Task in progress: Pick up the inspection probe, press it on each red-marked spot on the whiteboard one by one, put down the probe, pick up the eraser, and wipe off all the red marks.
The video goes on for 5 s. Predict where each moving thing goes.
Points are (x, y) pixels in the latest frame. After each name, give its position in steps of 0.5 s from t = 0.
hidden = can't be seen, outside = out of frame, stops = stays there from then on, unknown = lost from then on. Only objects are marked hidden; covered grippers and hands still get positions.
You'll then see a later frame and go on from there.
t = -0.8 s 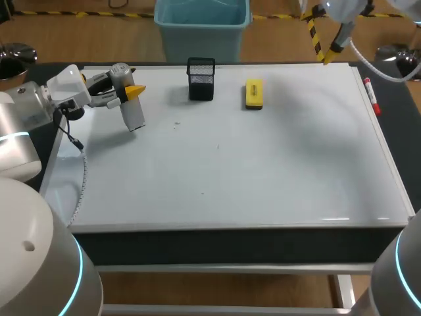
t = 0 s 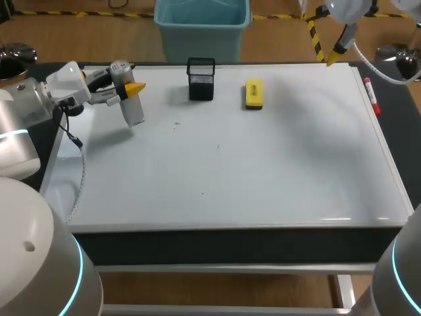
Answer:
silver inspection probe: (127, 93) (134, 54) (151, 29) (172, 22) (185, 22) (193, 27) (196, 32) (198, 38) (198, 46) (199, 55) (199, 62)
robot's left gripper: (134, 74) (139, 33) (158, 7) (183, 5) (194, 5) (202, 8) (206, 14) (207, 21) (209, 30) (207, 39) (208, 45)

